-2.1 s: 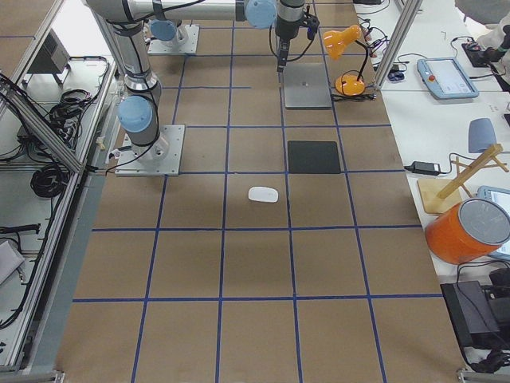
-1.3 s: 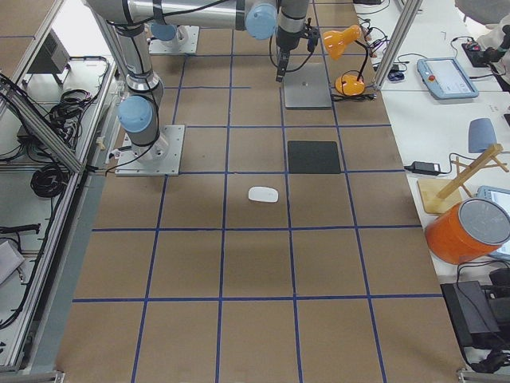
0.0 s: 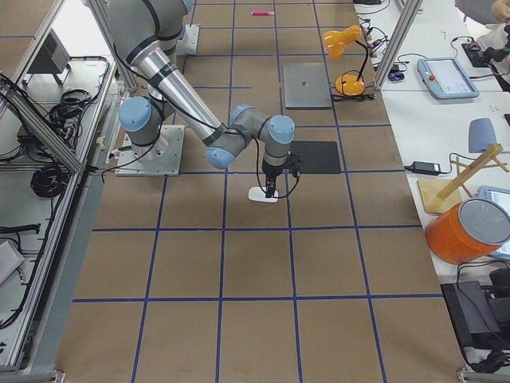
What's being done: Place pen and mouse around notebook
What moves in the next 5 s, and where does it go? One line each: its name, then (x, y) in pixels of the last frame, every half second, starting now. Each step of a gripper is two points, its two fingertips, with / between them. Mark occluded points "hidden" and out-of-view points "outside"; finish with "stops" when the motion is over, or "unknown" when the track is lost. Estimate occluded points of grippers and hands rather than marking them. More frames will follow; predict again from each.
white computer mouse: (263, 194) (263, 194) (263, 194) (272, 186) (290, 169) (302, 159) (311, 152) stops
robot's left gripper: outside outside outside/(267, 1) outside/(266, 5) (267, 4)/(267, 11) (267, 8)/(266, 14) (267, 11)/(266, 15) (266, 13)/(266, 16) (266, 13)/(266, 15) (271, 3)/(272, 4) (276, 3)/(277, 4)
robot's right gripper: (269, 179)/(268, 198) (266, 185)/(267, 204) (265, 185)/(266, 204) (266, 189)/(267, 202) (289, 169)/(290, 181) (312, 148)/(313, 159) (312, 148)/(314, 159) (316, 136)/(318, 153) (299, 88)/(303, 104) (283, 56)/(288, 70) (281, 58)/(285, 73)

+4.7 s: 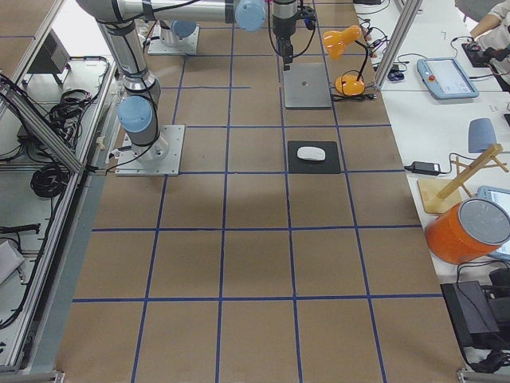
pink pen: hidden hidden hidden (272, 46) (269, 58) (267, 68) (267, 79) (267, 84) stops
robot's left gripper: (274, 1)/(274, 2) (277, 5)/(279, 6) (279, 19)/(281, 21) (275, 41)/(277, 42) (269, 55)/(272, 56) (269, 68)/(272, 69) (267, 78)/(270, 79) (266, 81)/(269, 81) (264, 79)/(272, 81) (266, 65)/(282, 71) (277, 46)/(287, 54)

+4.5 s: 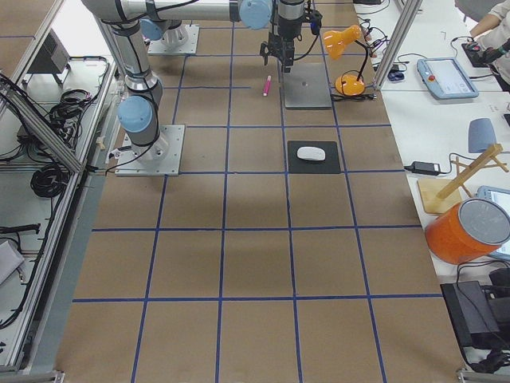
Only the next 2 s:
robot's left gripper: (267, 64)/(282, 70) (278, 45)/(287, 53) (279, 21)/(283, 29) outside/(273, 8) outside

